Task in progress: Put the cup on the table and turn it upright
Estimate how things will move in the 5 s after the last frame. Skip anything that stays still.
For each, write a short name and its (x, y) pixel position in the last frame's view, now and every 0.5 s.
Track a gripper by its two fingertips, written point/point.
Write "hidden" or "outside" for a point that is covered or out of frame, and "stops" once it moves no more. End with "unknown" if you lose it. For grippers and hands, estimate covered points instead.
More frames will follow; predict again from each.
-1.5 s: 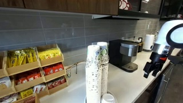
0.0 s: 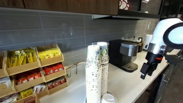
gripper: (149, 75)/(142, 79) (142, 72)/(138, 77) (143, 72)/(138, 77) (135, 62)/(132, 67) (123, 52)/(121, 57) (114, 47)/(111, 52) (113, 45)/(109, 50) (110, 41)/(106, 45) (108, 42)/(103, 44) (106, 43)/(101, 45) (105, 44)/(101, 45)

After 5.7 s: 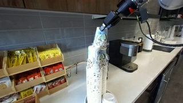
patterned paper cup: (100, 38) (104, 22) (112, 30) (121, 40) (128, 46) (131, 45) (134, 49) (133, 52) (132, 57) (134, 66) (133, 78)
gripper: (105, 30)/(101, 30) (110, 12)/(106, 12) (120, 13)/(115, 16) (126, 30)/(123, 34) (126, 37)/(124, 41) (129, 35)/(128, 41) (129, 43)/(131, 50) (127, 50)/(130, 56) (127, 50)/(130, 56) (129, 60)/(132, 67) (128, 72)/(131, 78)

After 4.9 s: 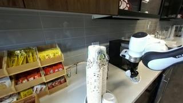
patterned paper cup: (133, 77) (133, 81) (132, 85) (131, 85) (132, 85) (132, 84) (132, 84) (132, 84) (132, 84) (131, 83) (131, 79)
gripper: (128, 70)/(131, 76) (128, 75)/(131, 81) (125, 75)/(130, 83) (126, 76)/(131, 84) (129, 70)/(131, 78) (137, 71)/(137, 78) (138, 74)/(136, 78) (137, 77)/(135, 81) (136, 80)/(134, 82) (133, 81)/(132, 83) (130, 79)/(130, 79)

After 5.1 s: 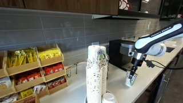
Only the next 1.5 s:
gripper: (130, 79)/(130, 79) (130, 77)/(130, 77) (131, 75)/(131, 78) (132, 67)/(131, 73)

